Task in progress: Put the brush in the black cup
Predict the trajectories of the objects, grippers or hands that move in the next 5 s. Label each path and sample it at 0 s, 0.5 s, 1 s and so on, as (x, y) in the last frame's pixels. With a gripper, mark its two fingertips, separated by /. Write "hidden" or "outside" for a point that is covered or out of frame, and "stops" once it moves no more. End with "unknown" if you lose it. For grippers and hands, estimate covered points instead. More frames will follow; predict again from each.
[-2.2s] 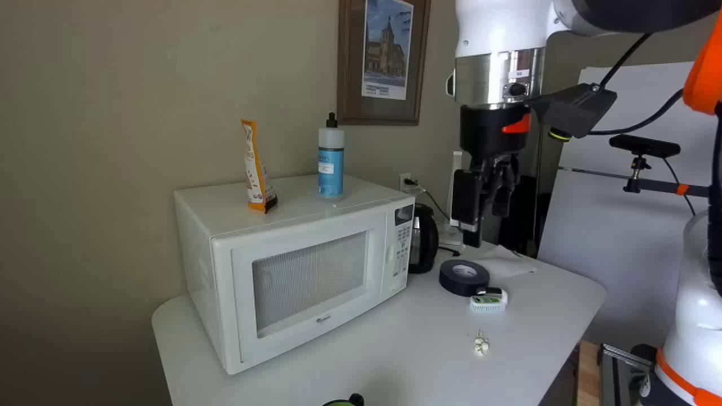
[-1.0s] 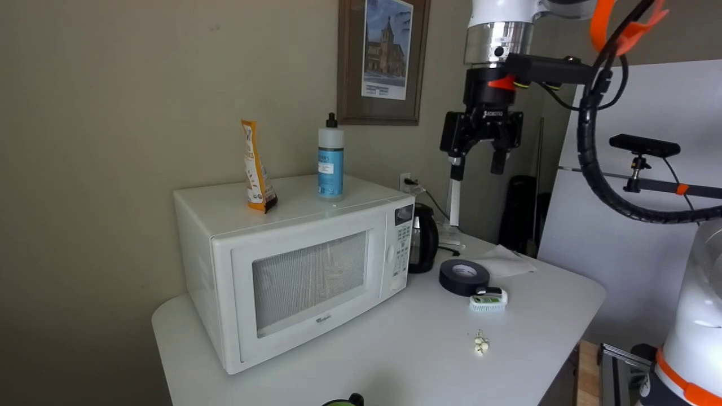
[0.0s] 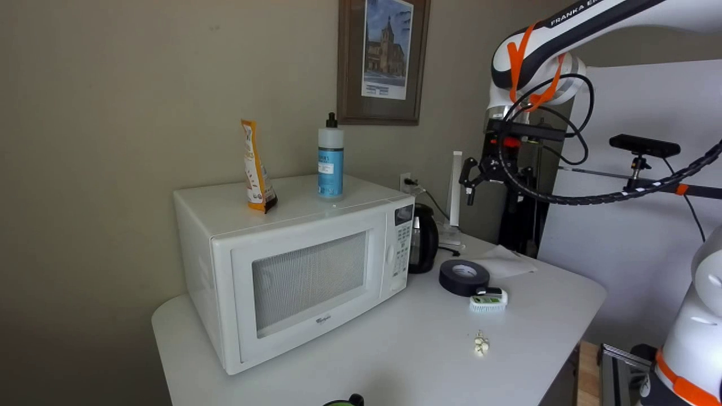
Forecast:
gripper: (511, 213)/(473, 207) (510, 216)/(471, 210) (535, 232)/(505, 232) (544, 240)/(521, 244) (548, 233)/(534, 242) (534, 235)/(534, 250) (519, 240)/(523, 257) (510, 252)/(518, 267) (496, 278)/(507, 293) (490, 290)/(496, 297) (492, 288)/(495, 292)

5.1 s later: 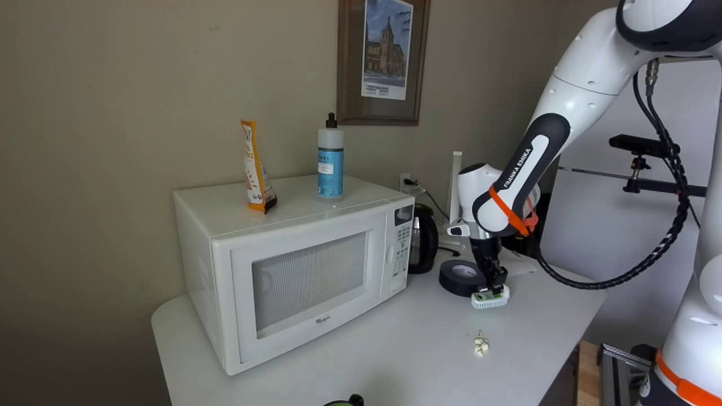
white and green scrub brush: (490, 297) (476, 300) (466, 308) (432, 346) (419, 344) (404, 348) hidden hidden (349, 345) (347, 362) (340, 386)
gripper: (492, 289)/(497, 293) (477, 290)/(484, 295) (472, 293)/(479, 298) (433, 328)/(444, 332) (416, 320)/(429, 323) (395, 316)/(408, 317) (371, 363)/(385, 363) (363, 366)/(377, 364) (344, 359)/(359, 357) (341, 370)/(356, 368) (336, 396)/(352, 392)

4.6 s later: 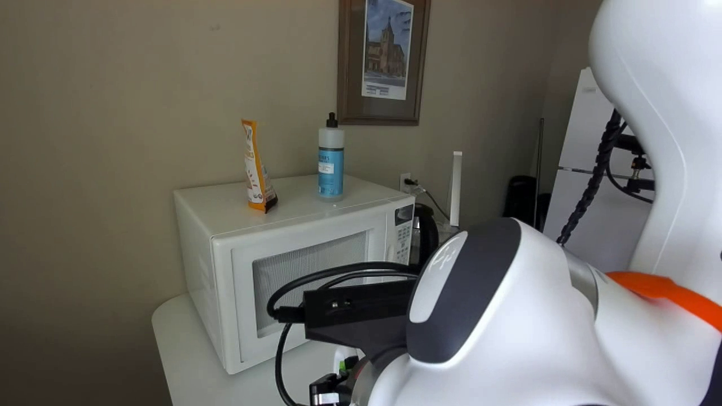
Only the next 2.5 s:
white and green scrub brush: (346, 367) (339, 391) (333, 398) hidden (333, 398) (333, 398)
gripper: (340, 376)/(355, 373) (334, 399)/(352, 394) (309, 405)/(363, 391) (300, 343)/(362, 352) (357, 251)/(400, 280) (407, 224)/(434, 254)

